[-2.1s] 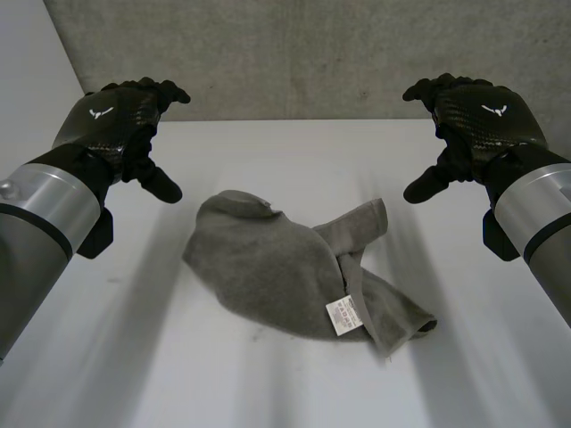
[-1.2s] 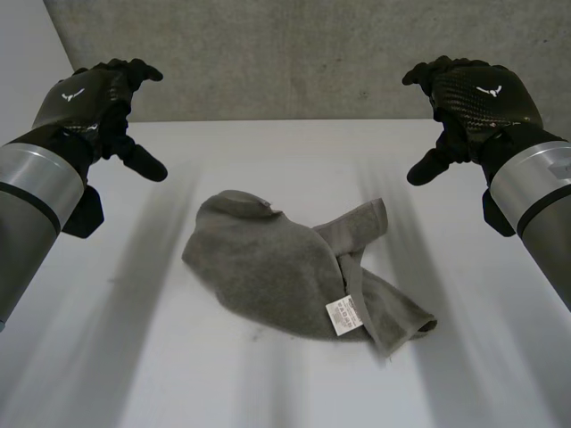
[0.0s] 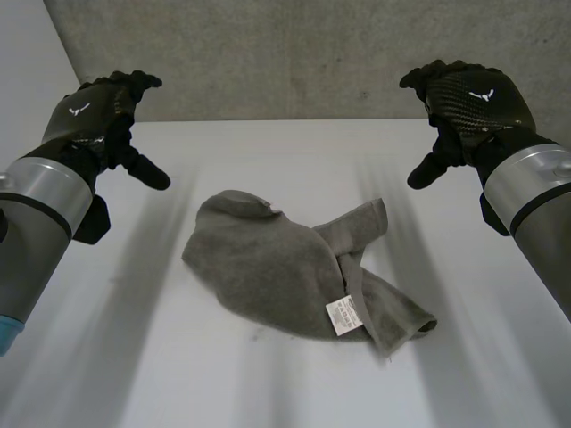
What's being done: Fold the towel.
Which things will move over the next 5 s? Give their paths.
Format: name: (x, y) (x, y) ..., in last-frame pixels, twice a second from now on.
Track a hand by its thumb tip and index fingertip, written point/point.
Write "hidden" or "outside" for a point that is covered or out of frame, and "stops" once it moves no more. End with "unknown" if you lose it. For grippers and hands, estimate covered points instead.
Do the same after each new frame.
gray towel: (300, 269) (300, 269) (300, 269) (297, 267) (299, 254) (306, 237) (304, 228) (287, 230) (289, 226) (291, 225) (290, 231)
left hand: (165, 184)/(160, 83) (179, 188)/(190, 95) (233, 202)/(251, 138) (265, 206)/(282, 173) (235, 204)/(249, 184) (184, 206)/(196, 193) (142, 199)/(153, 190) (114, 177)/(126, 168) (108, 174)/(120, 165) (105, 173)/(117, 164) (108, 179)/(119, 170)
right hand: (412, 183)/(401, 84) (411, 211)/(396, 118) (408, 288)/(384, 200) (394, 312)/(372, 254) (399, 282)/(383, 243) (422, 254)/(408, 216) (421, 248)/(407, 214) (385, 275)/(367, 251) (417, 254)/(401, 234) (441, 244)/(425, 226) (432, 269)/(414, 253)

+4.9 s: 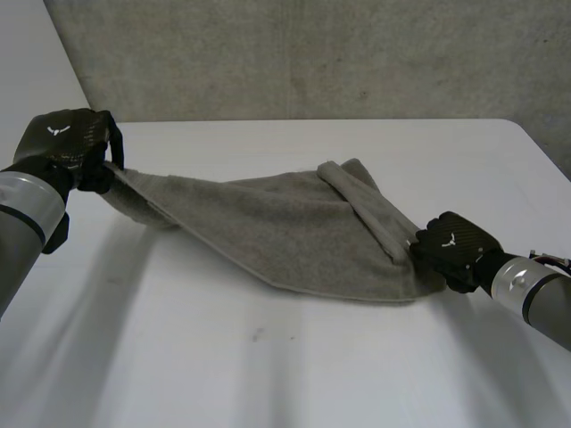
gray towel: (290, 232) (288, 230) (302, 249) (310, 243) (299, 136) (317, 205) (326, 218) (312, 85) (305, 154) (305, 239) (312, 274)
left hand: (109, 178)/(120, 169) (107, 179)/(119, 170) (118, 213)/(130, 207) (126, 221)/(137, 217) (118, 125)/(129, 116) (95, 216)/(108, 206) (79, 300)/(93, 288) outside outside (126, 249)/(140, 239) (128, 238)/(144, 226)
right hand: (432, 269)/(413, 251) (431, 266)/(418, 265) (473, 249)/(461, 243) (504, 219)/(493, 208) (491, 138)/(480, 119) (534, 224)/(521, 204) (567, 300)/(554, 282) outside outside (489, 261)/(468, 239) (506, 255)/(484, 232)

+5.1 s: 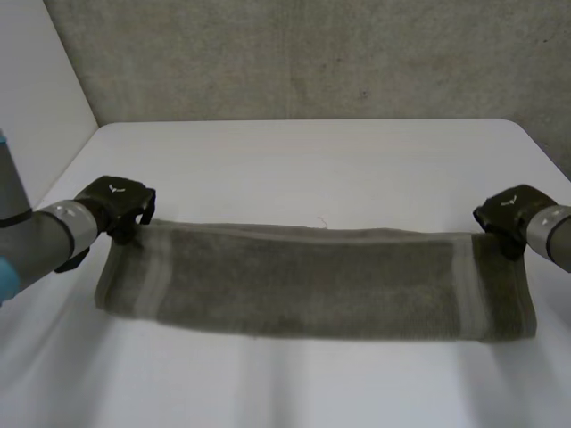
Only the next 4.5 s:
gray towel: (314, 281) (313, 276) (313, 276) (323, 281) (333, 286) (339, 290) (342, 291) (320, 291) (297, 296) (290, 302)
left hand: (128, 236)/(145, 224) (147, 240)/(179, 178) (147, 259)/(181, 189) (145, 255)/(177, 181) (143, 251)/(172, 173) (185, 243)/(216, 159) (240, 282)/(273, 198) (219, 271)/(246, 183) (218, 252)/(239, 159) (242, 259)/(261, 167)
right hand: (509, 254)/(487, 231) (492, 256)/(462, 193) (501, 329)/(467, 262) (404, 313)/(377, 264) (306, 298)/(287, 265) (330, 291)/(301, 234) (420, 312)/(397, 259) (355, 299)/(340, 268) (317, 297)/(290, 242) (343, 313)/(306, 231)

